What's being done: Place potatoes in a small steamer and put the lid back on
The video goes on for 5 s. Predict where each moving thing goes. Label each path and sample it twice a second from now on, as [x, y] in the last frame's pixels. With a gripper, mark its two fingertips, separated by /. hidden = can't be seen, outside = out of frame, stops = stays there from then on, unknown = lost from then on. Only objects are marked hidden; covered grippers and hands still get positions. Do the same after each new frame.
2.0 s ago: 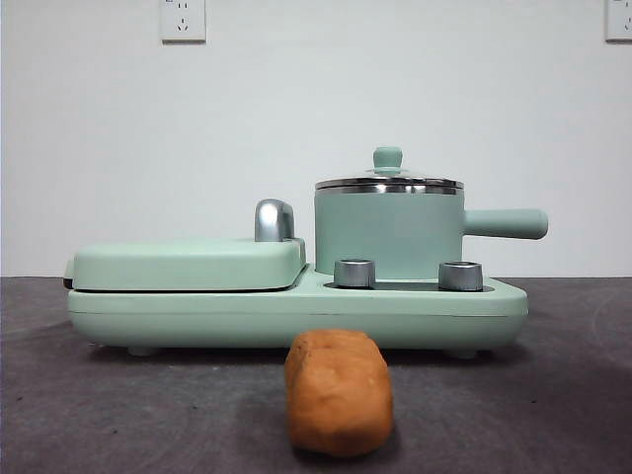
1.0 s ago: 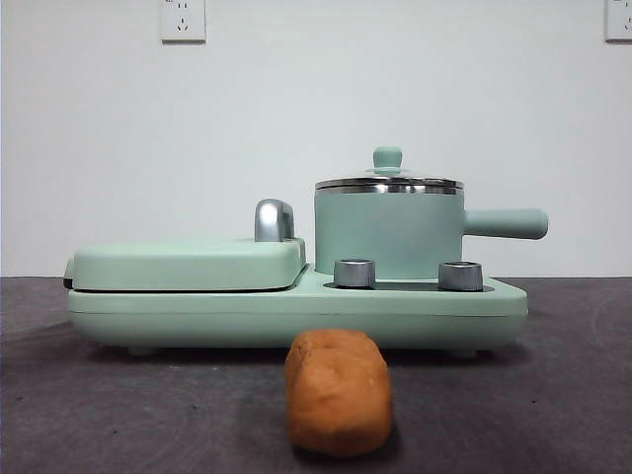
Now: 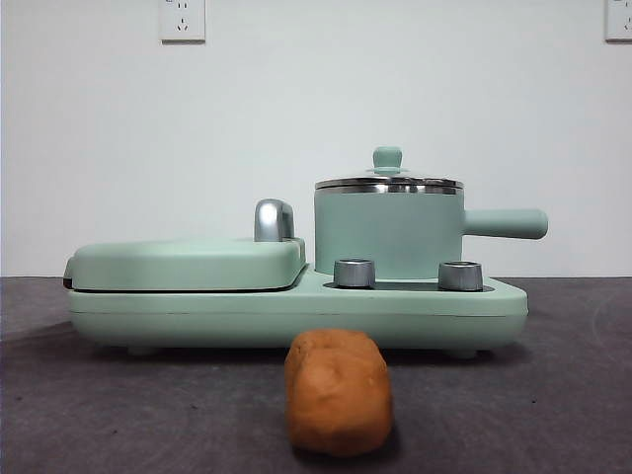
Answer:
glass lid with green knob: [389, 175] [389, 175] [389, 175] [389, 175] [389, 175] [389, 175] [389, 175] [389, 175] [389, 174] [383, 165] [347, 67]
left gripper: outside outside [202, 32]/[261, 0] [306, 57]/[369, 17] [346, 117]/[406, 95] [358, 169]/[413, 156] [364, 171]/[409, 165] [374, 166]/[403, 163] [376, 166]/[403, 163] [369, 152]/[395, 148] [336, 58]/[362, 52]

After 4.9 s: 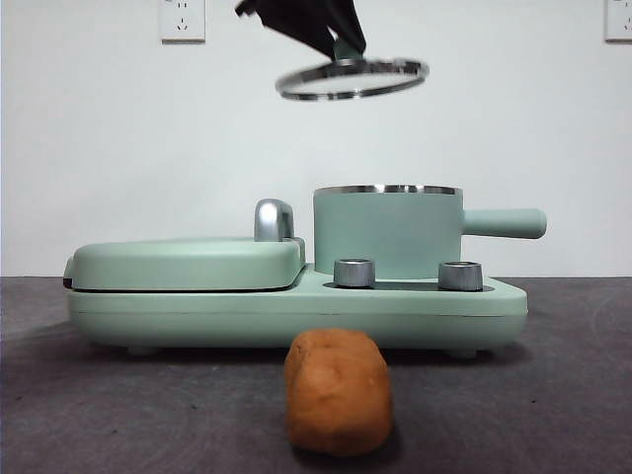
orange-brown potato: [339, 392] [339, 392] [339, 392] [339, 392] [346, 390] [323, 242] [348, 159] [381, 182] hidden hidden hidden
glass lid with green knob: [352, 74] [310, 16] [257, 37] [221, 46] [214, 48] [197, 51] [191, 52] [192, 51] [192, 51] [229, 47] [316, 86]
left gripper: [336, 58]/[362, 52] outside outside [219, 17]/[245, 16] [208, 19]/[235, 19] [190, 24]/[218, 23] [184, 24]/[211, 24] [185, 24]/[211, 24] [185, 23]/[212, 23] [220, 19]/[247, 18] [302, 66]/[330, 62]
right gripper: outside [550, 2]/[622, 50] [395, 98]/[498, 184] [290, 263]/[421, 317] [299, 358]/[401, 359] [284, 238]/[364, 230] [321, 155]/[381, 155] [358, 178]/[401, 179] [363, 181]/[414, 187] [414, 80]/[473, 96] outside

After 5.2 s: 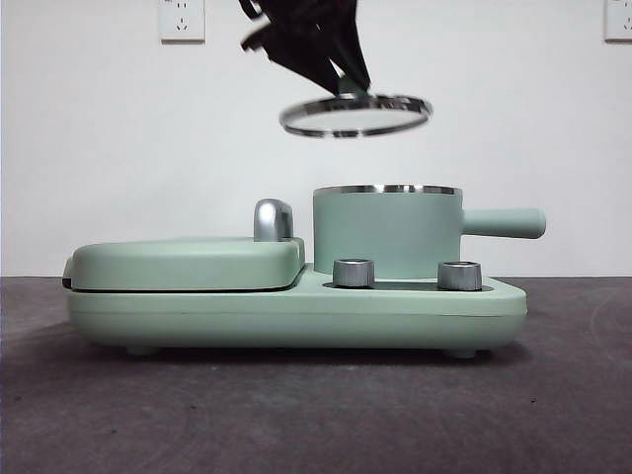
glass lid with green knob: [355, 112] [380, 163] [384, 170] [388, 171] stops
left gripper: [340, 95]/[367, 90] [366, 148]/[393, 145] [371, 160]/[397, 157] [375, 161]/[401, 158] [374, 163]/[410, 158] [340, 114]/[396, 91] [294, 46]/[357, 1] outside outside outside outside

